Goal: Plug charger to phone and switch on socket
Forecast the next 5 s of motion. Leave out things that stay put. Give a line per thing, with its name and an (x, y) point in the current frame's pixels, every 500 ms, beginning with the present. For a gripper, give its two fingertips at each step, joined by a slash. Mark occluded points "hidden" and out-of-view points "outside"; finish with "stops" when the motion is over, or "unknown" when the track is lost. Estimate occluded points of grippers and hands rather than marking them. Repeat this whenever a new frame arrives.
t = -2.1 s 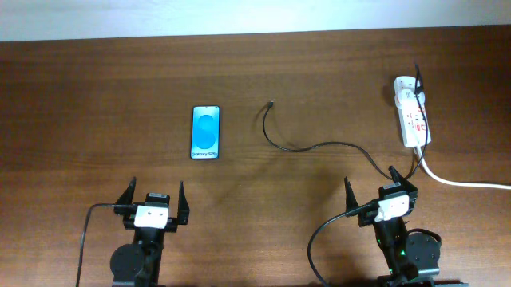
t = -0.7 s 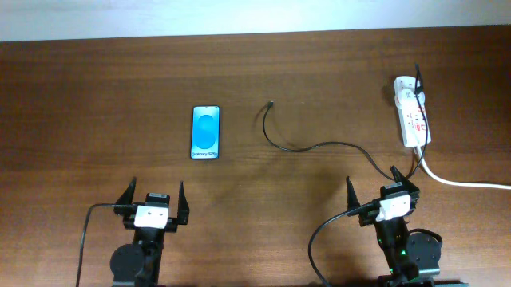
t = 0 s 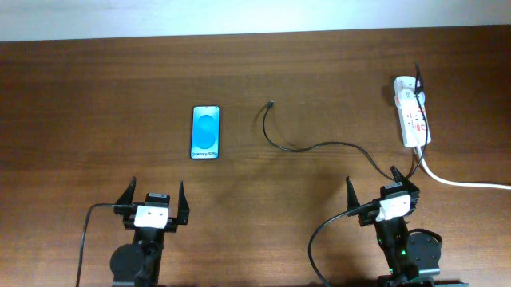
robot's left gripper: (135, 180)/(179, 183) (135, 180)/(179, 183) (134, 180)/(179, 183) (127, 162)/(176, 166) (149, 85)/(193, 91) (175, 109)/(212, 110) (186, 124)/(222, 126) (190, 131)/(224, 133) (187, 130)/(221, 131) (193, 133)/(221, 133) (192, 135)/(219, 135)

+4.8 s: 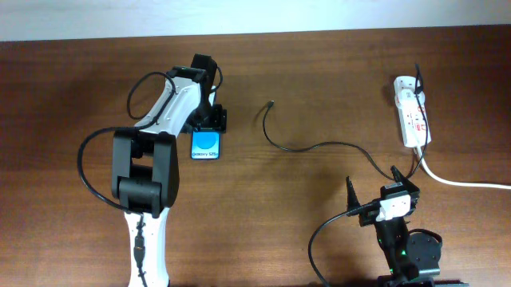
blue-screen smartphone: (206, 132) (205, 133) (204, 134) (207, 122) (217, 138) (230, 131) (234, 125) (224, 122) (237, 123) (250, 124) (255, 124)
robot's left gripper: (194, 133)/(220, 133) (192, 133)/(219, 133) (192, 134)/(218, 134) (194, 123)/(221, 119) (206, 143)/(232, 132) (222, 147)/(241, 123) (233, 140)/(247, 113) (213, 129)/(234, 107) (222, 131)/(242, 108) (242, 134)/(262, 111) (247, 136)/(268, 113)
robot's right gripper: (349, 178)/(391, 168) (349, 178)/(391, 168) (349, 178)/(391, 168) (349, 178)/(391, 168) (349, 178)/(391, 168) (349, 178)/(391, 168) (344, 177)/(381, 166) (308, 134)/(328, 120) (256, 139)/(275, 141) (262, 124)/(275, 129) (257, 127)/(267, 131)

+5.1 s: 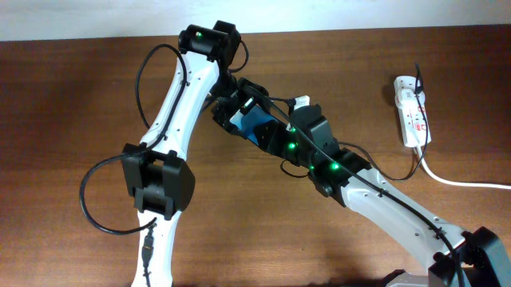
blue-screen smartphone: (256, 124) (258, 126) (266, 125) (281, 82) (285, 71) (282, 73) (275, 75) (269, 77) (270, 75) (273, 72) (277, 72)
robot's left gripper: (247, 136)/(268, 113) (249, 135)/(269, 112) (248, 109)/(248, 109) (247, 79)/(249, 72) (250, 78)/(255, 67) (257, 72)/(266, 62) (261, 79)/(265, 67) (269, 81)/(272, 68) (273, 75)/(275, 67) (277, 70)/(279, 65) (282, 64)/(283, 59)
robot's right gripper: (256, 129)/(265, 132) (261, 129)/(262, 130) (278, 128)/(278, 128) (286, 81)/(286, 81) (286, 77)/(286, 77) (281, 78)/(281, 79) (275, 85)/(275, 85) (267, 82)/(267, 83) (268, 82)/(268, 82) (270, 80)/(270, 81) (273, 76)/(273, 76)

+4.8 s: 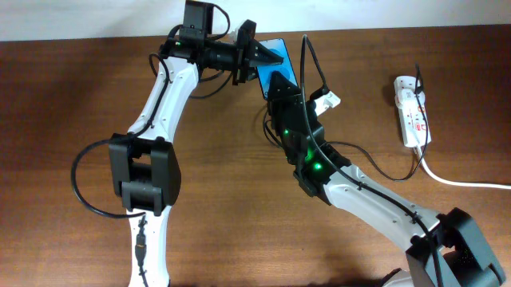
blue-screen smartphone: (276, 69) (279, 75) (277, 75) (270, 73) (255, 68) (242, 66) (259, 76) (265, 79) (268, 81) (270, 84) (270, 87)
robot's left gripper: (282, 65)/(283, 60) (289, 63)/(290, 59) (291, 62)/(291, 61) (281, 60)/(282, 59) (261, 50)/(261, 49) (246, 45)/(246, 43) (279, 62)/(279, 61) (283, 64)/(283, 62) (281, 64)/(282, 61) (286, 67)/(286, 63) (287, 74)/(287, 70)
robot's right gripper: (273, 76)/(273, 76) (245, 86)/(246, 89) (241, 88)/(241, 88) (233, 92)/(233, 92) (222, 119)/(235, 126) (274, 94)/(290, 103) (272, 86)/(281, 93) (267, 86)/(269, 91) (265, 89)/(265, 90) (273, 92)/(273, 92) (270, 95)/(270, 96)

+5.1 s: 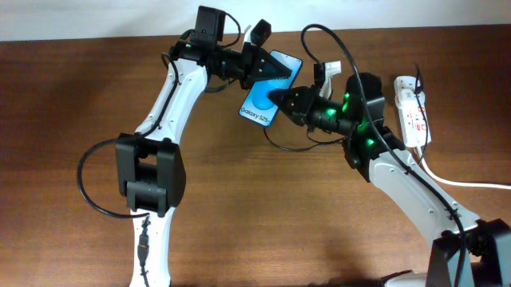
blue-screen smartphone: (271, 88) (271, 87) (188, 61) (197, 59) (206, 58) (206, 59) (204, 60) (200, 59) (200, 56) (202, 48) (200, 39)
black charger cable: (348, 144) (348, 144) (348, 144) (348, 144) (348, 144) (348, 144) (349, 147) (351, 153) (326, 153) (310, 148) (304, 142)
robot's left gripper: (291, 75)/(291, 72) (289, 73)/(289, 72) (198, 48)/(198, 46) (191, 49)/(192, 48) (212, 42)/(212, 40) (210, 43)/(211, 41) (211, 45)/(211, 44) (213, 45)/(213, 44) (205, 38)/(206, 37) (207, 34)/(207, 33) (203, 22)/(203, 20)
robot's right gripper: (271, 96)/(271, 96) (269, 95)/(272, 100) (277, 134)/(293, 143) (288, 128)/(317, 130) (269, 113)/(286, 120) (259, 105)/(270, 113) (256, 107)/(265, 113) (273, 122)/(273, 122) (231, 134)/(231, 134) (208, 116)/(209, 116) (208, 96)/(208, 96)

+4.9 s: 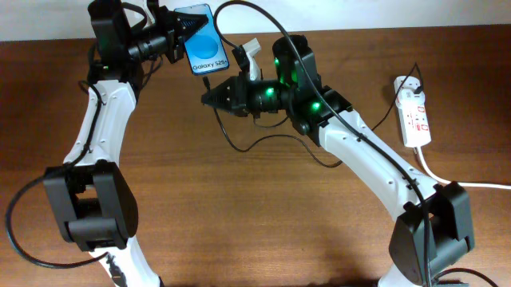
blue-screen smartphone: (201, 39) (196, 37) (195, 35) (196, 37) (197, 37) (196, 36) (200, 49) (210, 80) (220, 112) (216, 133) (216, 143)
black charger cable: (303, 143) (306, 140) (305, 142) (304, 142) (303, 141) (303, 140) (303, 145) (305, 158) (307, 170) stops
robot's left gripper: (205, 22)/(205, 20) (198, 21)/(198, 19) (198, 18)/(198, 17) (201, 19)/(201, 18) (201, 19)/(201, 18) (200, 19)/(200, 17) (202, 19)/(202, 18) (206, 23)/(206, 21) (232, 98)/(233, 97) (218, 124)/(219, 124) (221, 132)/(222, 131)
robot's right gripper: (204, 99)/(204, 99) (211, 88)/(212, 88) (208, 92)/(208, 92) (205, 95)/(205, 95) (207, 94)/(207, 94) (206, 90)/(206, 90) (206, 90)/(206, 90) (218, 88)/(224, 92) (310, 122)/(331, 127) (312, 127)/(336, 129) (312, 127)/(336, 130)

